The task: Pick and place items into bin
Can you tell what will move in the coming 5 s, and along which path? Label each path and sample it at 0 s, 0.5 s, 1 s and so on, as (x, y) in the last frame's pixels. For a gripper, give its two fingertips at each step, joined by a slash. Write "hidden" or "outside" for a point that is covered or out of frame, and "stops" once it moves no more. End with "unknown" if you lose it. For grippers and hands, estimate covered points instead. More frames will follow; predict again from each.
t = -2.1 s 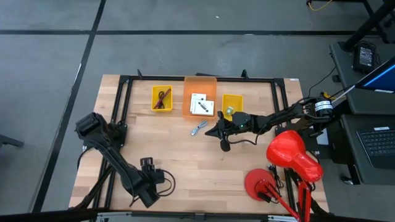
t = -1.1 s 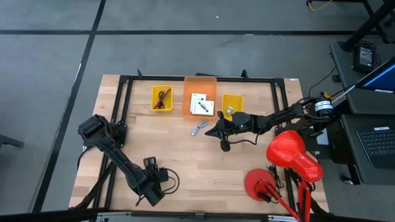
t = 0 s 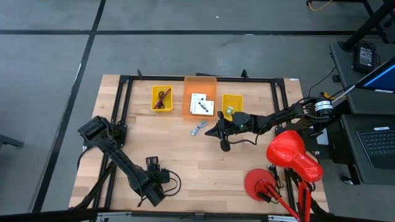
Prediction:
pink charger plug: hidden hidden (182, 148) (185, 146) (190, 142) (192, 133) (194, 125) (195, 122) (195, 122) (196, 125) (198, 125)
robot's left gripper: (159, 170)/(159, 178) (169, 159)/(169, 168) (179, 146)/(178, 155) (186, 144)/(185, 153) (193, 137)/(192, 146) (196, 123)/(196, 132) (195, 120)/(195, 129) (195, 118)/(195, 127) (195, 118)/(195, 127) (196, 121)/(195, 130) (199, 122)/(198, 131)
robot's right gripper: (205, 134)/(205, 134) (206, 134)/(206, 134) (208, 138)/(208, 138) (208, 144)/(208, 144) (207, 144)/(207, 144) (204, 140)/(204, 140) (203, 133)/(203, 126) (202, 131)/(205, 115) (201, 131)/(203, 115) (194, 131)/(196, 115) (194, 130)/(196, 115)

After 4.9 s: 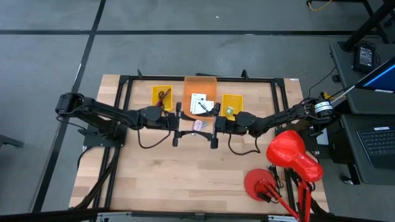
pink charger plug: (197, 125) (199, 125) (200, 124) (201, 123) (201, 122) (204, 118) (209, 108) hidden hidden hidden hidden
robot's left gripper: (198, 122)/(197, 131) (199, 121)/(198, 130) (199, 120)/(199, 129) (196, 117)/(196, 128) (193, 120)/(193, 126) (193, 124)/(193, 124) (192, 125)/(192, 125) (192, 127)/(192, 127) (191, 130)/(191, 130) stops
robot's right gripper: (194, 130)/(196, 115) (194, 128)/(196, 118) (195, 127)/(195, 119) (196, 126)/(197, 118) (197, 126)/(198, 118) (197, 124)/(199, 117) (204, 112)/(208, 105) (223, 106)/(227, 101) (231, 106)/(236, 103) (232, 104)/(237, 101) (229, 108)/(233, 105)

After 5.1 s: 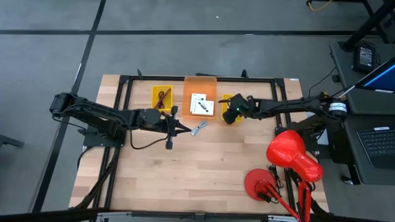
robot's right gripper: (229, 109)/(233, 106) (230, 112)/(235, 108) (228, 113)/(235, 108) (229, 108)/(230, 107) (222, 110)/(222, 110) (217, 127)/(217, 127) stops

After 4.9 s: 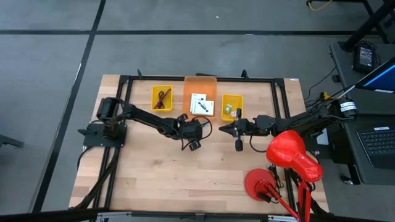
light blue bundled cable: (199, 128) (199, 127) (201, 131) (201, 135) (199, 137) (193, 136) (185, 129) (177, 114) (169, 100) (165, 97) (162, 96)
robot's left gripper: (195, 128)/(198, 133) (193, 129)/(196, 133) (194, 135)/(195, 136) (195, 137)/(195, 139) (194, 136)/(194, 138) (189, 136)/(189, 137) (186, 130)/(186, 131) (181, 114)/(182, 116) (168, 103)/(169, 104) (161, 104)/(162, 104) (158, 100)/(159, 101)

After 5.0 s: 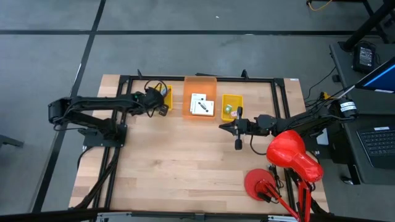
robot's left gripper: (158, 100)/(159, 101) (157, 101)/(159, 102) (160, 100)/(163, 102) (159, 99)/(163, 101) (163, 97)/(166, 99) (170, 108)/(171, 108) (176, 129)/(176, 129) (166, 127)/(166, 127) (159, 118)/(159, 118) (159, 114)/(159, 114) (157, 113)/(157, 113)
robot's right gripper: (219, 126)/(219, 126) (219, 126)/(219, 126) (219, 126)/(219, 126) (219, 126)/(219, 126) (219, 126)/(219, 126) (219, 127)/(219, 127) (220, 129)/(220, 129) (231, 126)/(231, 126) (240, 126)/(240, 126) (244, 127)/(244, 127) (249, 127)/(249, 127)

